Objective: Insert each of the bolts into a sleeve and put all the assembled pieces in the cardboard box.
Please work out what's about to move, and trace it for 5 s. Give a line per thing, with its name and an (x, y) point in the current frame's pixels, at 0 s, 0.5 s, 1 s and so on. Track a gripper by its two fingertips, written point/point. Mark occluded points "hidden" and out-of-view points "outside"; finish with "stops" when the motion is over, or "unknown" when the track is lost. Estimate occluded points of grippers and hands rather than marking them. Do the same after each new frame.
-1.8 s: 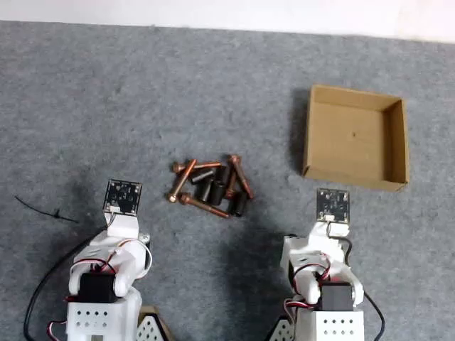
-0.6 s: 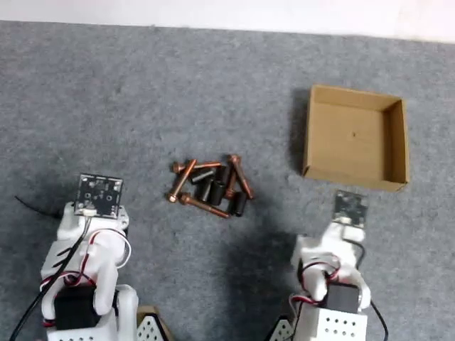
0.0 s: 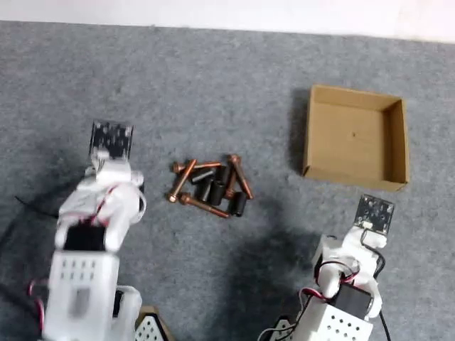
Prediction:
black metal sleeve: (238, 205) (238, 205) (238, 205) (238, 205) (238, 205) (238, 205) (238, 205) (238, 205) (238, 206) (243, 202) (256, 190)
left gripper: (112, 185)/(119, 186) (112, 189)/(118, 189) (111, 193)/(118, 192) stops
right gripper: (345, 247)/(339, 244) (325, 229)/(318, 228) (305, 211)/(298, 212) (270, 195)/(259, 198) (251, 192)/(234, 194) (249, 197)/(231, 195) (248, 201)/(230, 199) (246, 203)/(230, 201) (245, 205)/(231, 203) (249, 201)/(237, 200) (262, 189)/(249, 189)

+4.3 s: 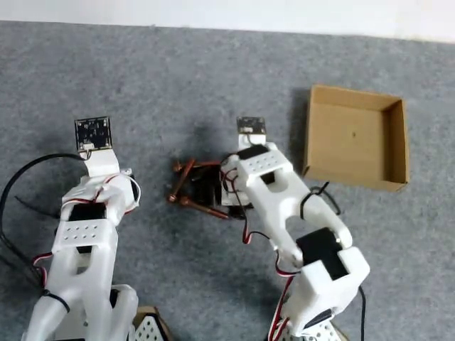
black metal sleeve: (238, 206) (251, 195) (263, 184) (276, 173) (283, 175) (291, 177) stops
left gripper: (111, 194)/(117, 193) (111, 194)/(117, 194) (111, 195)/(117, 194) (111, 195)/(117, 195) (130, 194)/(137, 194) (150, 192)/(156, 193) (162, 190)/(172, 193) (168, 186)/(183, 191) (170, 183)/(186, 189) stops
right gripper: (245, 205)/(232, 205) (257, 193)/(244, 193) (269, 182)/(257, 182) (282, 170)/(269, 171) (289, 172)/(277, 173) (296, 175)/(284, 175) stops

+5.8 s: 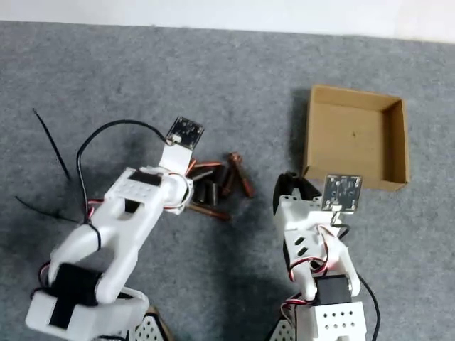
copper-coloured bolt: (181, 180) (181, 180) hidden hidden (134, 215) (136, 190) (124, 177) stops
left gripper: (171, 182)/(188, 189) (173, 182)/(186, 189) (173, 183)/(180, 186) (143, 188)/(151, 190) (131, 205)/(134, 211) (124, 189)/(126, 197) (111, 175)/(113, 185) (100, 171)/(117, 174) (101, 173)/(123, 169) (107, 181)/(126, 168) (112, 183)/(124, 165)

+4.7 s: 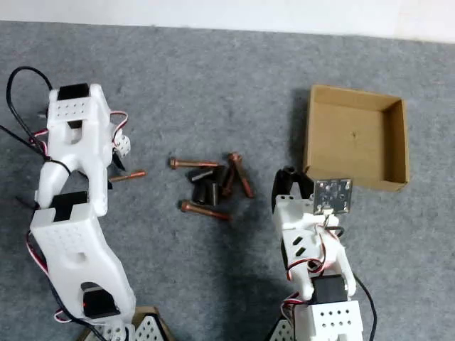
black metal sleeve: (289, 173) (289, 173) (289, 173) (289, 173) (289, 173) (289, 173) (289, 173) (286, 172) (281, 170) (268, 172) (250, 177)
copper-coloured bolt: (122, 178) (122, 178) (122, 181) (124, 186) (124, 188) (116, 178) (101, 160) (91, 159) (87, 180) (113, 178) (160, 159)
left gripper: (112, 188)/(126, 170) (112, 180)/(123, 162) (113, 185)/(124, 167) (112, 195)/(124, 176) (113, 199)/(125, 181) (105, 185)/(115, 171) (90, 162)/(98, 152) (81, 157)/(88, 150) (82, 179)/(90, 173) (109, 177)/(119, 170) (154, 158)/(164, 151)
right gripper: (295, 173)/(282, 172) (295, 173)/(282, 172) (295, 173)/(282, 172) (295, 173)/(282, 172) (295, 173)/(282, 172) (295, 173)/(282, 172) (295, 173)/(282, 172) (293, 172)/(279, 171) (287, 168)/(273, 169) (274, 169)/(260, 172) (256, 174)/(242, 179)

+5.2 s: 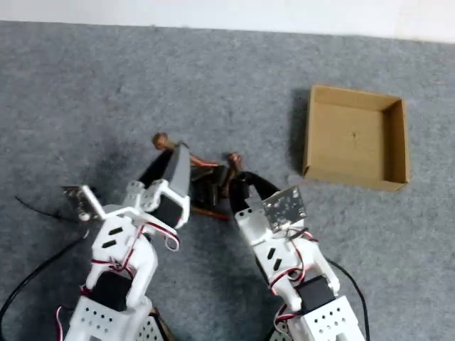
black metal sleeve: (243, 179) (220, 191) (216, 193) (216, 193) (217, 194) (218, 195) (219, 197) (220, 198) (219, 197) (231, 190) (268, 175)
copper-coloured bolt: (178, 152) (191, 161) (194, 170) (195, 169) (198, 169) (205, 177) (208, 184) (212, 190) (216, 193) (231, 188) (268, 172)
left gripper: (171, 150)/(183, 143) (184, 160)/(196, 154) (189, 170)/(199, 165) (190, 168)/(201, 163) (194, 168)/(204, 163) (200, 177)/(210, 172) (203, 184)/(213, 179) (207, 191)/(216, 186) (175, 178)/(200, 163) (147, 169)/(178, 148) (139, 166)/(154, 157)
right gripper: (249, 175)/(235, 181) (226, 186)/(213, 194) (222, 188)/(209, 196) (223, 188)/(210, 196) (223, 188)/(211, 197) (225, 189)/(212, 198) (225, 191)/(213, 200) (225, 193)/(213, 202) (225, 191)/(212, 199) (239, 184)/(225, 192) (276, 171)/(261, 175)

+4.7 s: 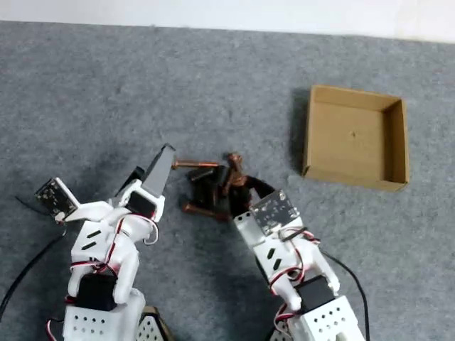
black metal sleeve: (240, 186) (287, 167) (304, 151) hidden hidden hidden (336, 153) stops
copper-coloured bolt: (240, 184) (287, 163) (304, 149) (331, 152) hidden (335, 155) stops
left gripper: (139, 167)/(168, 145) (139, 166)/(145, 166) (138, 159)/(144, 160) (138, 158)/(144, 159) (138, 158)/(144, 159) (138, 158)/(144, 159) (138, 158)/(144, 159) (129, 157)/(136, 158) (111, 158)/(118, 158) (100, 159)/(107, 160) (100, 159)/(107, 160)
right gripper: (247, 180)/(233, 188) (295, 166)/(279, 166) (312, 150)/(297, 148) (338, 154)/(328, 146) (342, 158)/(331, 146) (345, 154)/(330, 138) (270, 166)/(254, 157) (235, 174)/(220, 176) (217, 184)/(202, 190) (216, 190)/(201, 196) (220, 190)/(204, 195)

